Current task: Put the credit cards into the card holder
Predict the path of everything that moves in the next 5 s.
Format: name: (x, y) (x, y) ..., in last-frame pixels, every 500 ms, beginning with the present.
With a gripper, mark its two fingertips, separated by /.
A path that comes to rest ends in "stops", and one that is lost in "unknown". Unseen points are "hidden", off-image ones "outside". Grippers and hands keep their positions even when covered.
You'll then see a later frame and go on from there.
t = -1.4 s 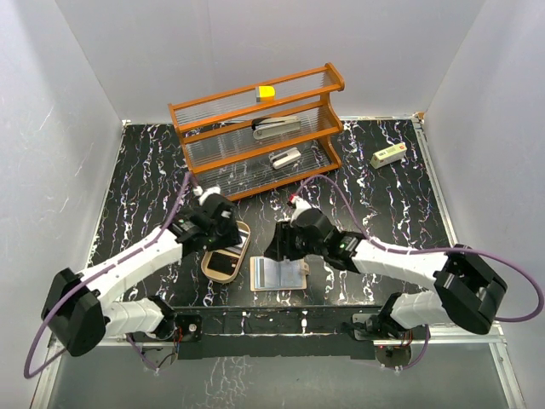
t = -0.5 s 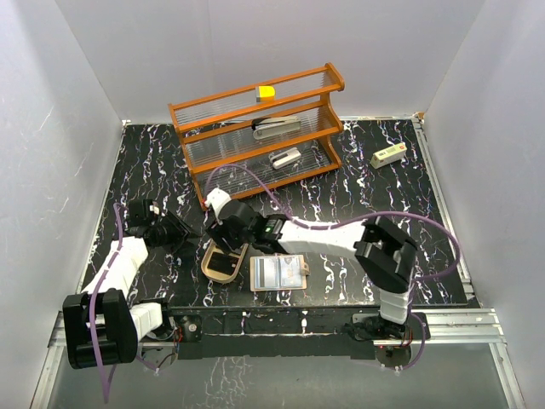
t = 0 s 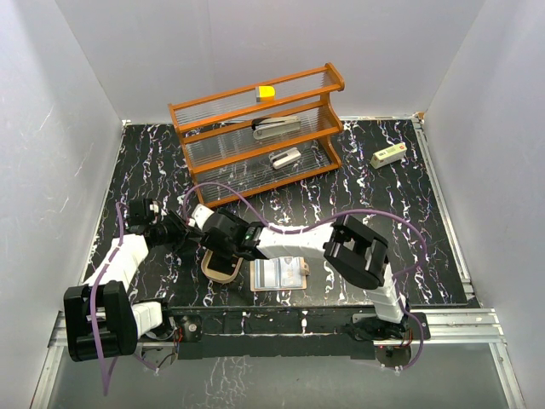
robot's right gripper: (224, 244)/(235, 226) (224, 247)/(232, 233) (225, 246)/(231, 236) (225, 247)/(231, 238) (226, 251)/(236, 236) (226, 250)/(235, 236) (224, 252)/(232, 240) (225, 250)/(229, 244) (228, 245)/(231, 240) (227, 253)/(232, 245) (225, 254)/(234, 240)

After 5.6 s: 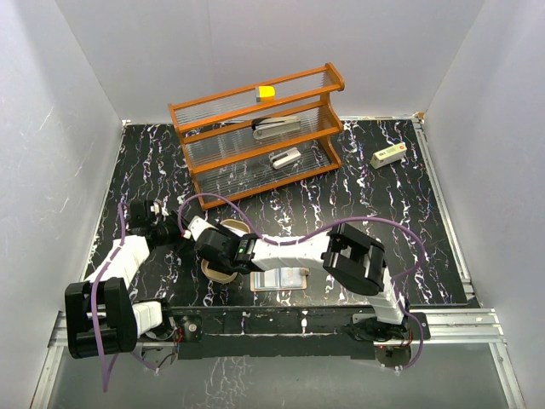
credit card with black stripe: (223, 263) hidden hidden hidden hidden hidden hidden (241, 233) (235, 228) (226, 222) (227, 220)
robot's left gripper: (199, 243)/(205, 234) (200, 244)/(205, 235) (200, 244)/(205, 235) (200, 243)/(206, 235) (200, 244)/(206, 235) (199, 245)/(205, 236) (199, 242)/(205, 232) (204, 229)/(211, 219) (215, 228)/(218, 219) (218, 226)/(218, 220) (219, 221)/(219, 220)
robot's right gripper: (222, 257)/(231, 244) (222, 265)/(231, 251) (223, 259)/(232, 242) (218, 253)/(227, 237) (222, 249)/(226, 242) (222, 244)/(224, 242) (225, 240)/(226, 238) (233, 233)/(234, 231) (237, 225)/(238, 224) (231, 213)/(232, 213) (234, 212)/(235, 212)

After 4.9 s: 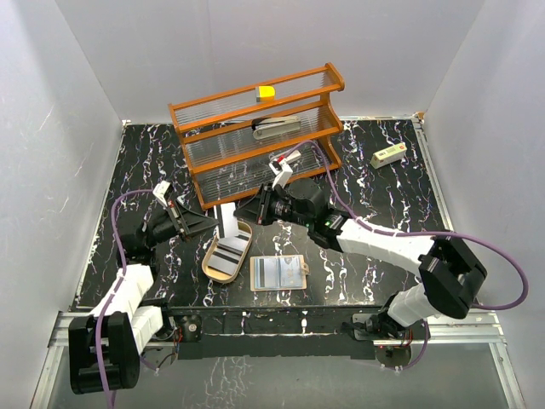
credit card with black stripe: (227, 220) (227, 224) (244, 234) (256, 245) (269, 257) (273, 264) (273, 266) (274, 268) stops
robot's left gripper: (219, 221)/(219, 220) (219, 223)/(219, 222) (236, 233)/(237, 233) (248, 242)/(249, 241) (263, 255)/(264, 254) (267, 261)/(268, 260) (268, 262)/(269, 262) (268, 264)/(270, 264) (268, 265)/(269, 265) (269, 267)/(270, 267) (266, 270)/(268, 270)
robot's right gripper: (234, 212)/(235, 212) (250, 224)/(258, 223) (277, 240)/(289, 239) (295, 252)/(309, 252) (299, 258)/(314, 257) (303, 264)/(312, 264) (305, 267)/(312, 266) stops

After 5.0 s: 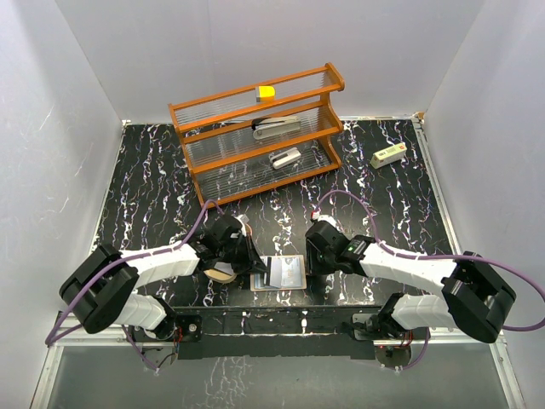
credit card with black stripe: (274, 272) (276, 271) (278, 272) (281, 272) (287, 272) (288, 272) (288, 272) (289, 272) (291, 272) stops
robot's left gripper: (266, 270)/(268, 270) (267, 270)/(268, 269) (269, 271)/(270, 270) (270, 268)/(271, 268) (274, 269)/(275, 269) (273, 270)/(280, 267) (272, 269)/(281, 266) (274, 270)/(283, 267) (280, 271)/(290, 268) (277, 270)/(292, 267) (258, 266)/(279, 263)
robot's right gripper: (306, 270)/(313, 269) (305, 274)/(311, 274) (304, 274)/(308, 274) (303, 277)/(307, 277) (303, 278)/(307, 279) (301, 271)/(309, 272) (304, 263)/(315, 264) (308, 264)/(314, 264) (310, 266)/(313, 266) (314, 264)/(317, 264) (320, 264)/(323, 265)

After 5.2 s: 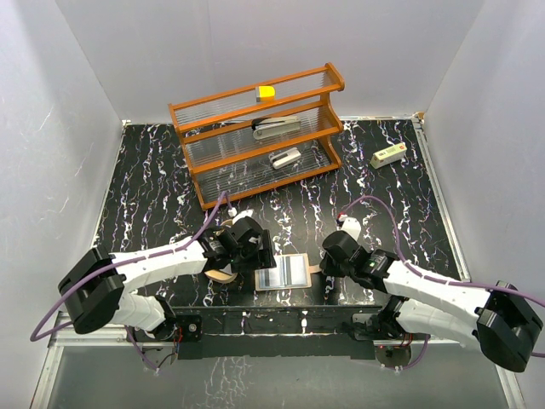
tan folding card holder: (284, 272) (285, 272) (288, 271) (288, 270) (291, 270) (294, 270) (295, 271) (294, 272) (291, 273) stops
robot's left gripper: (252, 267)/(275, 264) (253, 269)/(276, 265) (258, 271)/(281, 267) (265, 266)/(287, 261) (261, 269)/(282, 265) (280, 264)/(297, 259) (284, 266)/(301, 262) (282, 270)/(299, 267) (278, 264)/(296, 262) (287, 267)/(292, 266) (286, 268)/(289, 268)
robot's right gripper: (321, 264)/(324, 265) (324, 265)/(327, 265) (322, 267)/(325, 268) (320, 268)/(323, 269) (319, 269)/(322, 270) (312, 272)/(314, 273) (302, 275)/(304, 275) (305, 276)/(307, 276) (305, 275)/(308, 275) (303, 267)/(306, 267) (303, 267)/(306, 267)

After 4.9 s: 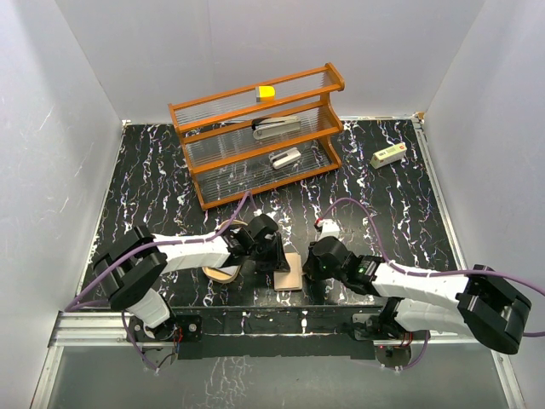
robot's left gripper: (286, 268)/(289, 268) (285, 267)/(289, 267) (284, 266)/(288, 266) (277, 261)/(283, 260) (271, 253)/(275, 252) (272, 256)/(274, 255) (274, 256)/(277, 256) stops
robot's right gripper: (303, 267)/(306, 267) (301, 266)/(303, 266) (295, 268)/(298, 268) (293, 267)/(295, 267) (290, 261)/(292, 260) (288, 259)/(291, 258) (285, 264)/(292, 262) (284, 266)/(291, 264) (285, 255)/(297, 252) (283, 259)/(289, 258) (281, 262)/(286, 261)

